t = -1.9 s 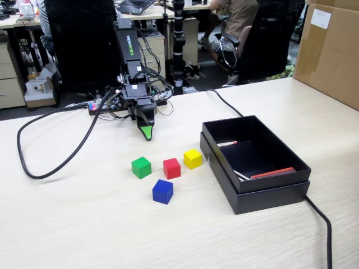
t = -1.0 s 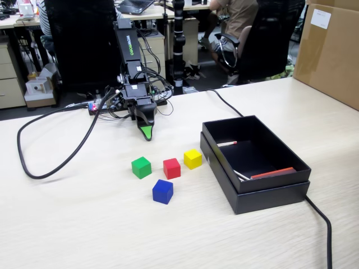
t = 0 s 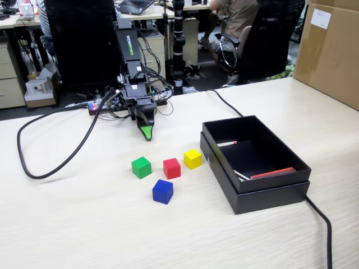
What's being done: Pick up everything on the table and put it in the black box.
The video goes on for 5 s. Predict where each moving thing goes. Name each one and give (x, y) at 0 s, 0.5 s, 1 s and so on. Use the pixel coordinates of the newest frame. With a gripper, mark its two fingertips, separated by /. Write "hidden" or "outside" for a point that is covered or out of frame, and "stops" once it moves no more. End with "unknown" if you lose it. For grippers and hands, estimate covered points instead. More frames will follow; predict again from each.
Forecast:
green cube: (141, 168) (141, 168) (141, 168) (141, 168) (141, 168) (141, 168) (141, 168) (141, 167) (151, 144) (178, 118) (211, 137)
black robot gripper: (149, 140)/(152, 125) (149, 140)/(152, 125) (149, 140)/(152, 125) (149, 140)/(152, 126) (149, 139)/(152, 127) (146, 133)/(148, 127) (141, 145)/(143, 149) (140, 160)/(141, 170) (151, 145)/(154, 154) (177, 119)/(185, 124) (205, 130)/(221, 133)

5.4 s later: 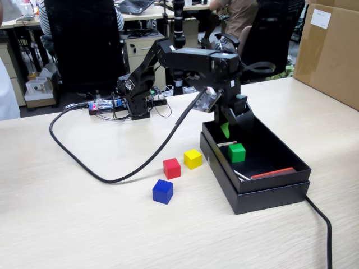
yellow cube: (193, 159) (193, 159) (193, 159) (208, 134) (223, 110) (231, 120) (238, 138) (239, 142) stops
red cube: (172, 169) (172, 169) (172, 169) (172, 169) (172, 169) (172, 169) (172, 169) (172, 169) (170, 166) (195, 141) (220, 128)
black robot gripper: (228, 138)/(250, 140) (178, 120)/(196, 125) (185, 148)/(203, 161) (200, 130)/(216, 137) (216, 111)/(230, 113) (216, 110)/(229, 110) (211, 113)/(224, 113) (180, 138)/(192, 148) (168, 159)/(175, 172) (193, 141)/(202, 149) (217, 129)/(229, 134)

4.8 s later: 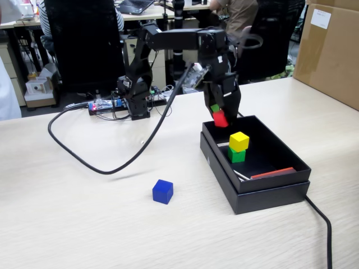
red cube: (222, 118) (221, 143) (224, 156) stops
blue cube: (163, 192) (163, 192) (163, 192) (163, 192) (163, 191) (164, 189) (184, 166) (230, 119) (223, 139) (225, 145) (225, 146)
black robot gripper: (218, 119)/(232, 124) (216, 130)/(230, 134) (194, 131)/(207, 136) (161, 156)/(167, 167) (159, 182)/(161, 196) (160, 187)/(160, 201) (181, 167)/(185, 177) (224, 123)/(237, 127) (218, 140)/(230, 146) (212, 123)/(228, 125) (185, 118)/(196, 114)

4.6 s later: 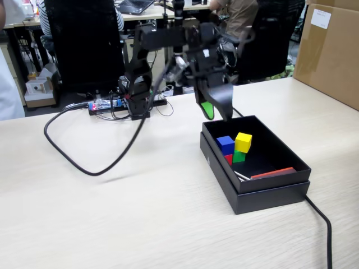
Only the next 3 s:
black robot gripper: (211, 119)/(228, 120) (178, 118)/(188, 112) (151, 121)/(156, 110) (149, 136)/(154, 126) (149, 140)/(153, 124) stops

